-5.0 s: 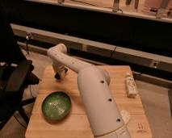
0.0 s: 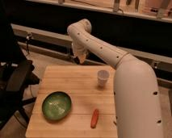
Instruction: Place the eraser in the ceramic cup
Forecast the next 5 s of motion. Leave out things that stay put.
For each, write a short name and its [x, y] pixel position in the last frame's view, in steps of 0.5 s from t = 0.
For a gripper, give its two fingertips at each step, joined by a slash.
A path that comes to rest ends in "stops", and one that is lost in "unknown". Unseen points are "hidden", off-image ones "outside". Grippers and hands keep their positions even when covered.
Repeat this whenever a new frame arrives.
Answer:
dark eraser: [77, 60] [79, 61] [81, 62] [83, 63] [85, 64] [87, 64] [90, 65] [92, 66] [94, 67] [96, 67] [98, 68]
robot's right gripper: [79, 62]/[79, 61] [85, 62]/[84, 61] [87, 63]/[87, 62] [89, 64]/[88, 63] [91, 64]/[91, 64] [94, 65]/[93, 64] [96, 66]/[95, 65] [97, 67]/[97, 67] [99, 68]/[98, 68] [100, 69]/[99, 68] [100, 69]/[100, 68]

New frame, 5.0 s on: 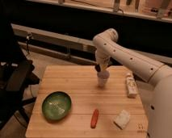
dark eraser: [98, 68] [98, 68] [99, 68] [99, 69] [99, 69] [100, 69] [100, 69] [100, 69] stops

